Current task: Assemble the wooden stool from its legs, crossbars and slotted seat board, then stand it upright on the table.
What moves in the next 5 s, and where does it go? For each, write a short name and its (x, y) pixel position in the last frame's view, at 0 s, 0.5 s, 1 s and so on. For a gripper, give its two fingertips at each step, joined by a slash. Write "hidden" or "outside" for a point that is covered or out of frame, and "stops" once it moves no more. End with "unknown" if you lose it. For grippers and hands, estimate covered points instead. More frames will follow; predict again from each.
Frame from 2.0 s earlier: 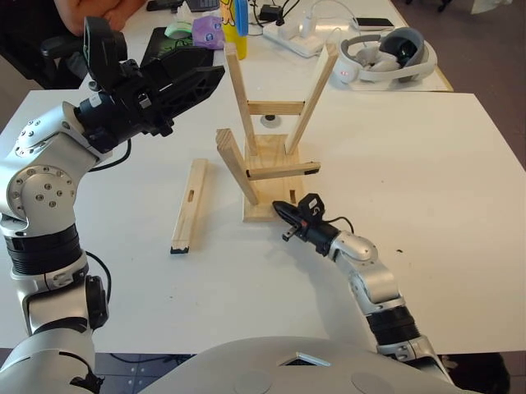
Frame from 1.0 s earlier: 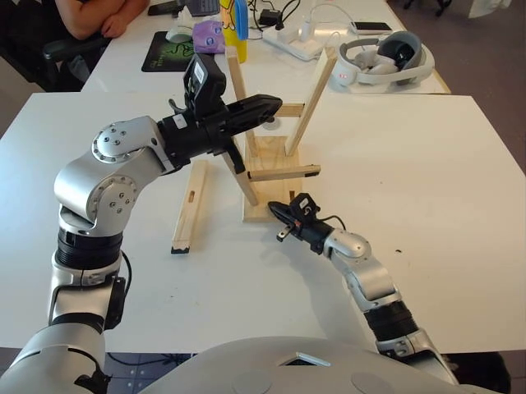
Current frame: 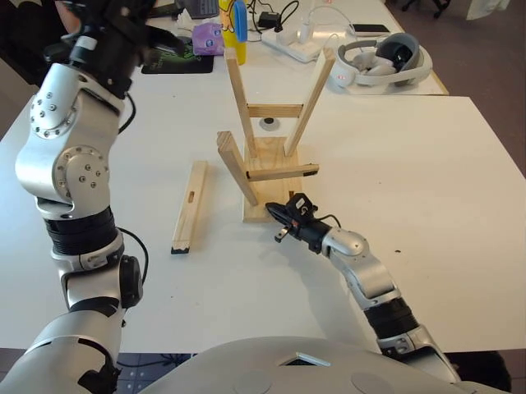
slotted wooden stool leg: (190, 205) (190, 205) (190, 205) (190, 205) (188, 205) (178, 197) (146, 82) (200, 38) (275, 29) (311, 52) (318, 69)
left gripper: outside (167, 159)/(187, 158) (175, 186)/(199, 185) (179, 207)/(203, 206) (178, 216)/(196, 215) (168, 208)/(183, 209) (127, 117)/(154, 119) (171, 58)/(196, 80) (230, 36)/(249, 77) (235, 73)/(248, 114) (230, 93)/(240, 132)
right gripper: (265, 206)/(266, 204) (267, 205)/(269, 203) (267, 206)/(269, 203) (266, 207)/(268, 204) (266, 208)/(267, 206) (265, 212)/(269, 207) (278, 223)/(284, 203) (321, 118)/(308, 108) (357, 18)/(327, 22) (335, 56)/(323, 44) (333, 64)/(312, 42)

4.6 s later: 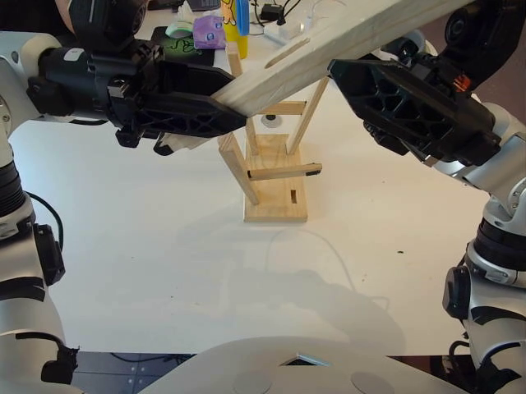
slotted wooden stool leg: (316, 57) (318, 72) (315, 84) (312, 95) (310, 114) (312, 165) (349, 197) (387, 187) (390, 178) (384, 170) (380, 169)
left gripper: (235, 79)/(247, 121) (228, 96)/(238, 135) (231, 104)/(240, 141) (233, 111)/(243, 148) (230, 105)/(242, 143) (210, 46)/(225, 91) (193, 152)/(204, 185) (242, 231)/(246, 246) (278, 217)/(280, 221) (260, 219)/(262, 222) (247, 209)/(250, 212)
right gripper: (330, 64)/(322, 48) (334, 64)/(309, 41) (333, 72)/(313, 50) (332, 79)/(318, 59) (330, 97)/(321, 78) (326, 154)/(318, 133) (355, 191)/(352, 172) (390, 183)/(392, 167) (393, 173)/(396, 158) (387, 165)/(389, 150) (383, 165)/(386, 149)

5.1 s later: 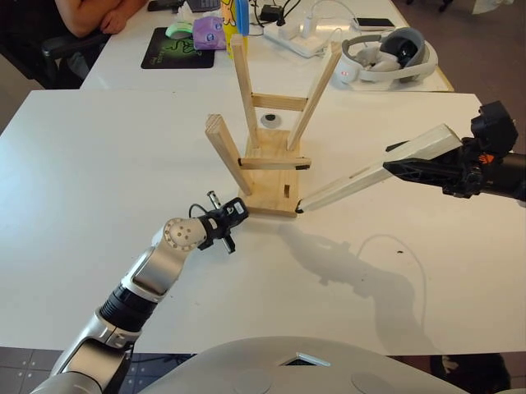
slotted wooden stool leg: (380, 169) (350, 163) (332, 157) (325, 155) (322, 154) (318, 150) (316, 149) (316, 149) (312, 147) (308, 146) (300, 146)
wooden stool assembly: (270, 140) (267, 137) (266, 136) (262, 136) (258, 135) (257, 134) (256, 133) (255, 133) (254, 134) (252, 135) (250, 135)
left gripper: (245, 206)/(247, 209) (238, 201)/(241, 205) (238, 199)/(240, 203) (251, 203)/(253, 206) (231, 198)/(234, 201) (219, 191)/(222, 194) (239, 187)/(241, 190) (260, 186)/(262, 189) (252, 188)/(255, 191) stops
right gripper: (383, 165)/(385, 149) (350, 161)/(355, 145) (329, 157)/(334, 139) (321, 159)/(324, 139) (318, 159)/(320, 139) (315, 155)/(316, 135) (313, 154)/(313, 134) (312, 154)/(313, 134) (309, 150)/(309, 131) (304, 150)/(304, 130) (295, 150)/(293, 131)

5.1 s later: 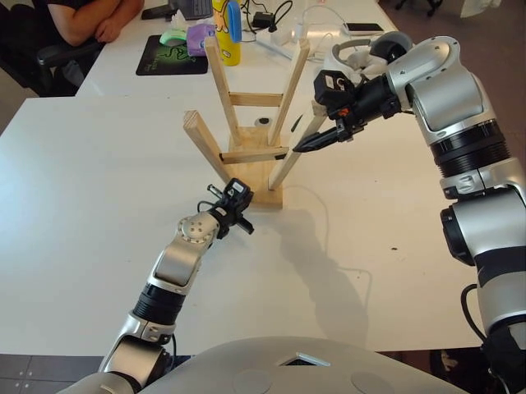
slotted wooden stool leg: (298, 146) (290, 148) (287, 145) (287, 145) (289, 145) (290, 145) (289, 145) stops
left gripper: (250, 189)/(252, 192) (250, 189)/(252, 192) (256, 189)/(258, 192) (256, 189)/(259, 192) (258, 189)/(260, 192) (257, 189)/(260, 192) (254, 191)/(256, 194) (250, 192)/(252, 195) (250, 193)/(253, 195) (251, 194)/(254, 196) (221, 173)/(224, 174)
right gripper: (293, 149)/(291, 131) (284, 152)/(282, 134) (277, 148)/(279, 130) (275, 146)/(278, 129) (295, 155)/(301, 139) (305, 134)/(312, 121) (299, 67)/(306, 61) (294, 0)/(300, 0) (314, 2)/(319, 1) (333, 3)/(339, 1) (355, 30)/(360, 28)

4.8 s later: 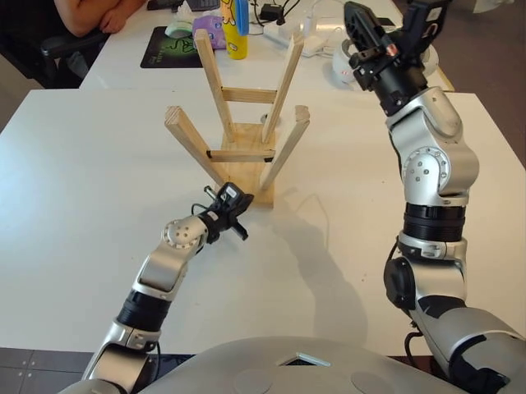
slotted wooden stool leg: (286, 148) (286, 148) (285, 147) (286, 145) (289, 144) (290, 144) (272, 152) (244, 164) (245, 166) (246, 168) (227, 176)
wooden stool assembly: (242, 132) (242, 132) (242, 131) (244, 130) (247, 130) (247, 129) (253, 134) (263, 143) (268, 145) (273, 147) (275, 156)
left gripper: (251, 195)/(254, 197) (175, 140)/(178, 141) (145, 115)/(149, 115) (177, 134)/(181, 135) (197, 156)/(201, 157) (216, 182)/(219, 184) (221, 194)/(224, 196) (213, 188)/(216, 191) (217, 191)/(220, 194) (220, 194)/(224, 196) (215, 196)/(219, 199)
right gripper: (345, 4)/(350, 2) (371, 70)/(375, 68) (364, 115)/(368, 114) (319, 127)/(323, 126) (298, 137)/(301, 135) (286, 149)/(288, 147) (267, 163)/(268, 159) (261, 172)/(262, 168) (291, 173)/(292, 170) (320, 174)/(322, 171) (327, 195)/(329, 193)

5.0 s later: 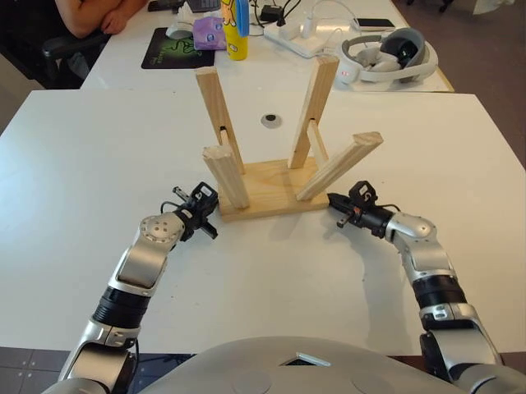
slotted wooden stool leg: (227, 176) (214, 209) (214, 209) (215, 176) (217, 144) (219, 111) (228, 118) (234, 122) stops
wooden stool assembly: (275, 156) (276, 188) (276, 188) (275, 172) (274, 156) (273, 140) (279, 152) (281, 159) stops
left gripper: (215, 196)/(219, 199) (209, 221)/(212, 223) (200, 229)/(203, 231) (199, 213)/(202, 216) (199, 197)/(202, 200) (198, 181)/(201, 185) (205, 196)/(209, 199) (212, 205)/(215, 208) (217, 206)/(221, 208) stops
right gripper: (327, 195)/(329, 193) (329, 232)/(330, 230) (330, 233)/(332, 231) (332, 222)/(334, 219) (334, 211)/(336, 207) (335, 199)/(338, 195) (339, 196)/(342, 193) (340, 196)/(343, 193) (334, 199)/(337, 197) stops

